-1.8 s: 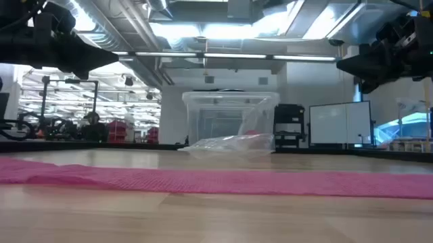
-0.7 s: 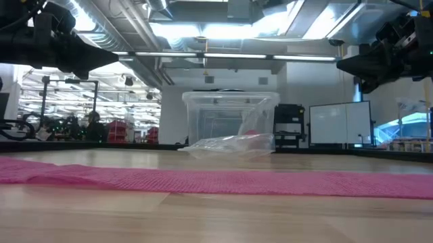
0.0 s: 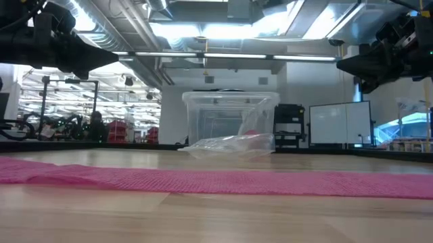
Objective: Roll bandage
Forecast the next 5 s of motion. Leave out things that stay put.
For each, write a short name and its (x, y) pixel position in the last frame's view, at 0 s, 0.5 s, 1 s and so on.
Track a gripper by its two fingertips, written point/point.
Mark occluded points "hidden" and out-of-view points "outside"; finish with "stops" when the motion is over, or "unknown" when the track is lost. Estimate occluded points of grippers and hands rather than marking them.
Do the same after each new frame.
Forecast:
robot's left gripper: (119, 62)/(119, 62) (119, 62)/(119, 62) (119, 62)/(119, 62) (120, 42)/(120, 42) (138, 2)/(138, 2) outside (386, 66)/(386, 66) (371, 178)/(371, 178) (303, 183)/(303, 183) (334, 94)/(334, 94) (376, 55)/(376, 55)
robot's right gripper: (339, 60)/(339, 61) (339, 60)/(339, 61) (339, 60)/(339, 61) (339, 60)/(339, 61) (338, 55)/(338, 56) (343, 45)/(343, 46) (369, 20)/(368, 21) (366, 30)/(365, 31) (362, 37)/(361, 38) (358, 15)/(357, 16) outside

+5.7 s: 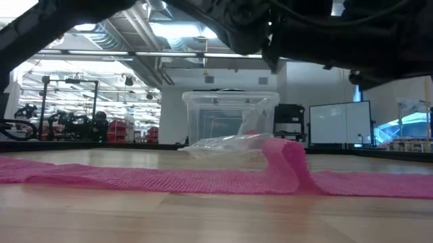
robot's right gripper: outside (345, 4)/(345, 5) (349, 15)/(348, 16) (349, 17)/(349, 18) (350, 20)/(350, 21) (350, 21)/(349, 22) (349, 21)/(348, 22) (349, 21)/(348, 22) (360, 7)/(360, 8) outside outside

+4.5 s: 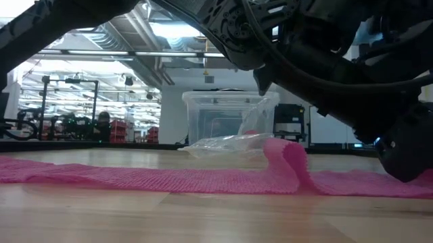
robot's left gripper: outside outside outside (428, 142)/outside outside (421, 151)/outside outside (425, 161)/outside (429, 152)/outside outside outside

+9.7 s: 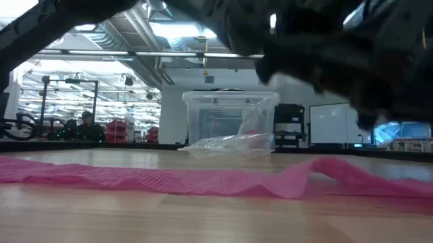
pink bandage: (227, 180) (227, 133) (222, 106) (209, 111) (205, 110) (207, 111) (215, 116) (222, 122) (216, 122) (213, 119) (210, 120)
robot's right gripper: outside outside outside outside outside outside outside outside (297, 5)/(297, 5) outside outside

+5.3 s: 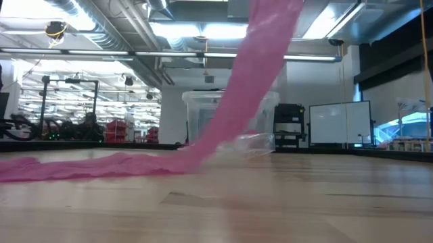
pink bandage: (215, 130) (237, 129) (253, 122) (269, 117) (277, 116) (281, 116) (280, 116) (279, 116) (286, 116) (293, 116) (295, 116)

